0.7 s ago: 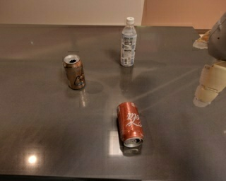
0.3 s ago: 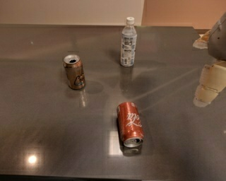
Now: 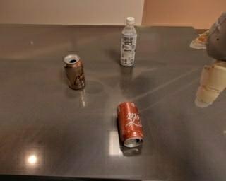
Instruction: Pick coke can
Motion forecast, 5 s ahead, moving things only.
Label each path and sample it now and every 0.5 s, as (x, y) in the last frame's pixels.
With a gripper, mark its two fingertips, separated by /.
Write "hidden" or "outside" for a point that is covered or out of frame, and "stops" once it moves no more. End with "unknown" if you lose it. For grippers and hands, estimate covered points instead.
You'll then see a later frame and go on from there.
red coke can: (130, 124) (130, 124) (130, 124) (130, 124) (130, 124) (130, 124) (130, 124) (130, 124) (130, 124) (131, 122) (130, 108)
robot gripper: (190, 46)/(199, 106) (165, 50)/(191, 109) (143, 61)/(187, 115) (125, 74)/(183, 119) (110, 87)/(177, 118) (106, 97)/(171, 121) (102, 108)/(166, 124) (103, 117)/(158, 127) (111, 120)/(148, 127) (117, 119)/(143, 125) (117, 105)/(143, 112)

